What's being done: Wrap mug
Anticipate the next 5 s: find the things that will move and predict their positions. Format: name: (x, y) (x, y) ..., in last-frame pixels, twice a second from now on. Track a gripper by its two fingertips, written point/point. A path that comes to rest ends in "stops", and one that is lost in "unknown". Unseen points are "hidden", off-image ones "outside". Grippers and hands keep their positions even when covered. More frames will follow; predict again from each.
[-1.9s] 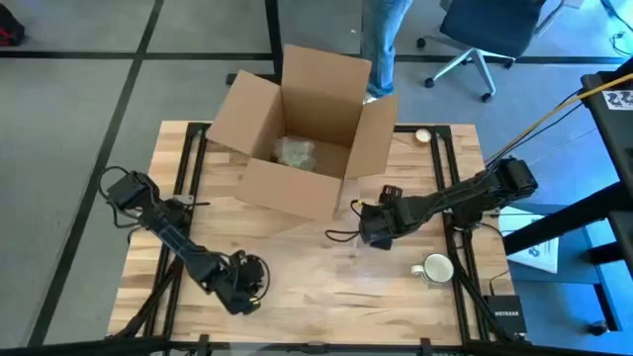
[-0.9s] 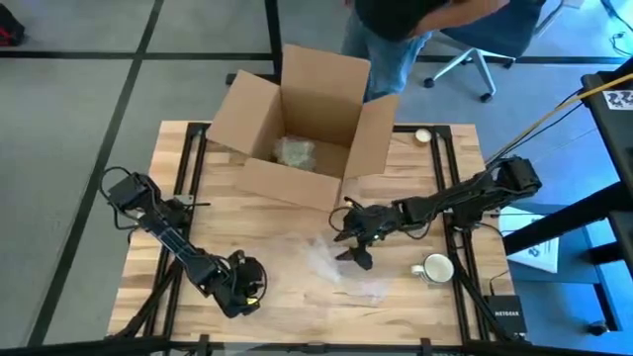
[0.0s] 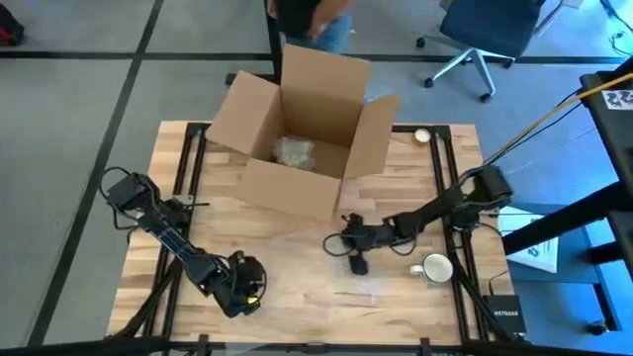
white mug: (436, 269) (436, 269) (436, 269) (436, 269) hidden hidden hidden (393, 271) (358, 272) (318, 271) (307, 269)
left gripper: (252, 288)/(247, 277) (253, 288)/(248, 277) (253, 288)/(248, 277) (254, 287)/(249, 276) (256, 281)/(253, 269) (257, 277)/(256, 264) (258, 276)/(257, 264) (258, 276)/(257, 263) (259, 275)/(258, 263) (263, 275)/(262, 261) (265, 275)/(264, 260)
right gripper: (349, 238)/(350, 256) (348, 237)/(349, 253) (366, 228)/(367, 244) (379, 227)/(379, 243) (406, 247)/(408, 258) (425, 263)/(430, 269) (412, 264)/(417, 270) (400, 266)/(404, 271) (360, 267)/(364, 272) (322, 268)/(326, 272) (312, 266)/(316, 272)

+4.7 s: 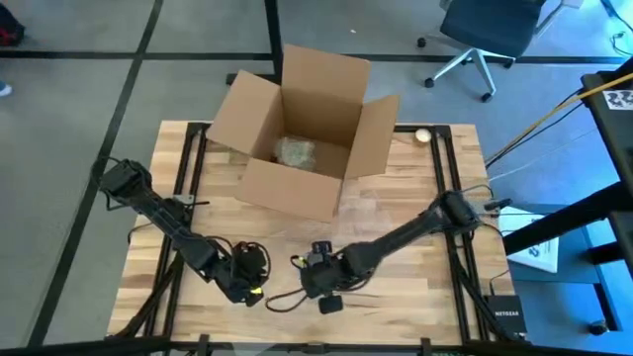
clear bubble wrap sheet: (320, 257) (320, 257) (320, 257) (320, 257) (320, 257) (320, 257) (308, 262) (301, 265) stops
left gripper: (265, 275)/(264, 260) (265, 275)/(264, 260) (265, 275)/(264, 260) (265, 275)/(264, 260) (266, 275)/(265, 260) (267, 274)/(266, 259) (270, 274)/(268, 260) (278, 276)/(276, 267) (288, 273)/(286, 265) (292, 270)/(290, 262) (292, 269)/(289, 261)
right gripper: (313, 267)/(316, 271) (311, 266)/(316, 273) (310, 264)/(316, 275) (341, 263)/(345, 276) (380, 239)/(381, 251) (369, 244)/(370, 248) (328, 263)/(329, 267) (301, 274)/(302, 277) (286, 273)/(287, 276) (283, 269)/(284, 273) (295, 262)/(298, 275)

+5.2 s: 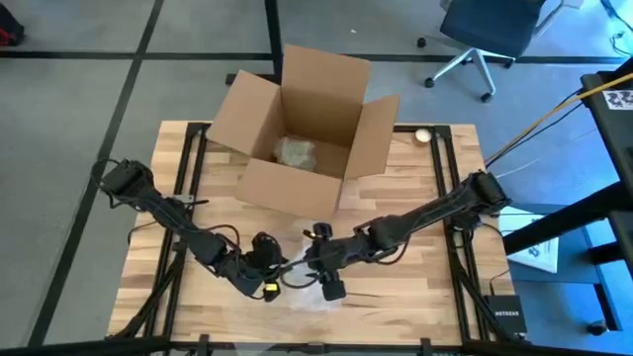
left gripper: (292, 268)/(289, 260) (294, 268)/(290, 260) (294, 267)/(291, 259) (295, 268)/(292, 261) (298, 268)/(295, 261) (298, 268)/(295, 261) (299, 269)/(296, 262) (300, 271)/(298, 264) (303, 272)/(302, 265) stops
right gripper: (304, 257)/(307, 276) (300, 260)/(302, 277) (296, 259)/(298, 276) (293, 262)/(295, 277) (290, 256)/(294, 275) (325, 257)/(329, 272) (332, 262)/(334, 274) (318, 266)/(319, 275) (312, 267)/(314, 275) (312, 268)/(314, 276) (316, 263)/(318, 273)

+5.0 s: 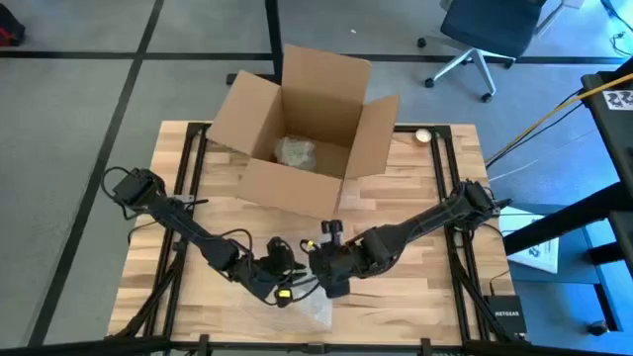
left gripper: (307, 274)/(306, 266) (308, 274)/(307, 266) (308, 276)/(307, 268) (303, 291)/(303, 284) (308, 282)/(307, 273) (294, 276)/(292, 267) (274, 273)/(271, 262) (254, 270)/(250, 258) (240, 267)/(233, 257) (235, 265)/(228, 256) (255, 267)/(251, 263)
right gripper: (316, 263)/(318, 273) (314, 274)/(315, 284) (309, 277)/(311, 284) stops

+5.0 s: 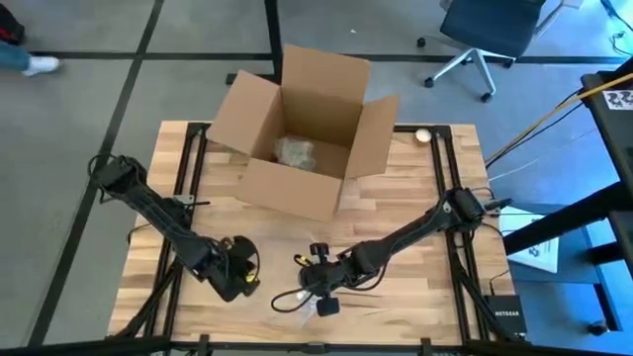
clear bubble wrap sheet: (294, 275) (298, 273) (302, 273) stops
left gripper: (255, 267)/(251, 263) (302, 272)/(300, 269) (307, 271)/(306, 268) (310, 272)/(309, 268) (311, 276)/(310, 272) (315, 281)/(314, 277) (319, 282)/(318, 278) (321, 280)/(319, 275) (320, 280)/(319, 275) (304, 284)/(303, 276) (285, 289)/(285, 278)
right gripper: (309, 280)/(311, 287) (310, 280)/(312, 287) (310, 279)/(312, 287) (313, 273)/(316, 285) (319, 268)/(323, 283) (327, 274)/(331, 287) (333, 275)/(337, 287) (329, 273)/(333, 285) (319, 274)/(323, 285) stops

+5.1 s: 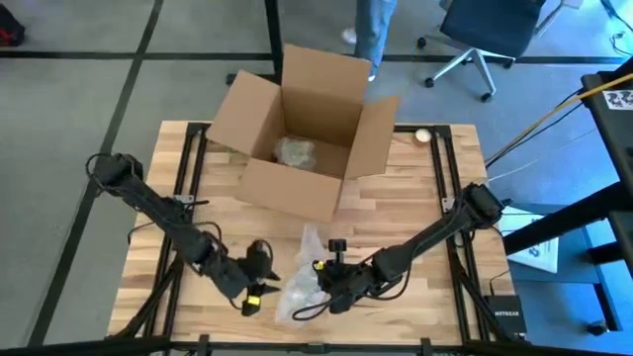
left gripper: (281, 290)/(281, 279) (308, 293)/(308, 283) (316, 287)/(316, 277) (314, 287)/(314, 277) (308, 286)/(309, 277) (307, 278)/(308, 268) (309, 284)/(309, 274) (308, 284)/(308, 274) (306, 283)/(306, 273) stops
right gripper: (316, 274)/(320, 285) (316, 274)/(320, 285) (315, 275)/(319, 285) (312, 276)/(316, 286) (310, 277)/(314, 287) (310, 277)/(314, 287) (309, 277)/(313, 287) (307, 277)/(311, 287) stops

